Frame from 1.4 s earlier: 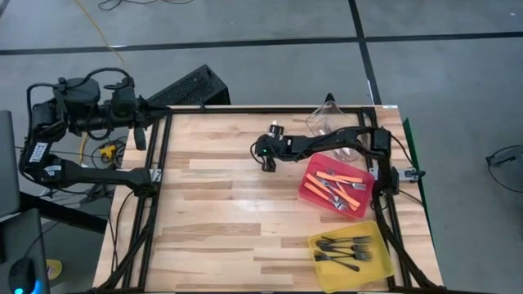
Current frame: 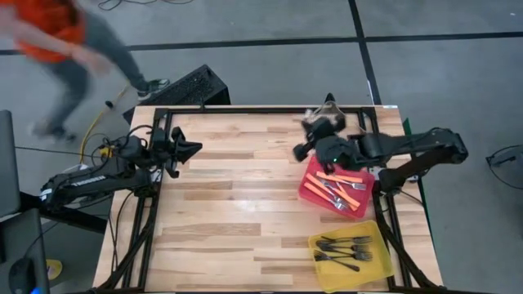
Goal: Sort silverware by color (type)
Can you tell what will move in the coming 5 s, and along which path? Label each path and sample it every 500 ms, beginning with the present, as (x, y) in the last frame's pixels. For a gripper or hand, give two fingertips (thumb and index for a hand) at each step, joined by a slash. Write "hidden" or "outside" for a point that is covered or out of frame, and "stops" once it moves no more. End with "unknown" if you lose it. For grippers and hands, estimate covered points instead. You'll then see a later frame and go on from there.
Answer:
white-handled fork: (313, 127) hidden hidden (343, 132) (345, 134) stops
robot's left gripper: (203, 145)/(203, 145) (203, 141)/(203, 141) (203, 141)/(203, 141) (204, 142)/(204, 143) (204, 142)/(204, 143) (204, 142)/(204, 142) (203, 139)/(203, 140) (203, 138)/(203, 139) (204, 157)/(204, 157) (203, 157)/(203, 157) (205, 169)/(205, 170)
robot's right gripper: (303, 122)/(303, 122) (327, 118)/(328, 118) (336, 117)/(336, 117) (334, 116)/(335, 116) (332, 123)/(333, 123) (327, 122)/(331, 122) (318, 112)/(327, 107) (361, 136)/(362, 126) (346, 145)/(348, 136) (328, 162)/(330, 153) (327, 167)/(329, 156)

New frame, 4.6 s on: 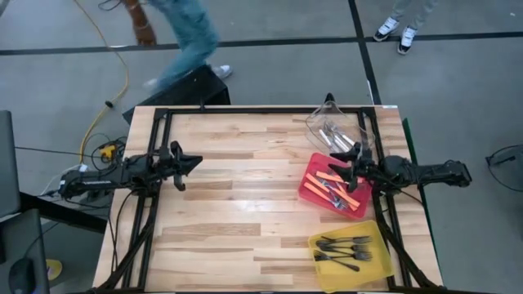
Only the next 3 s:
human hand: outside outside outside outside (5, 280)/(21, 271) (11, 269)/(30, 262) (10, 270)/(34, 263)

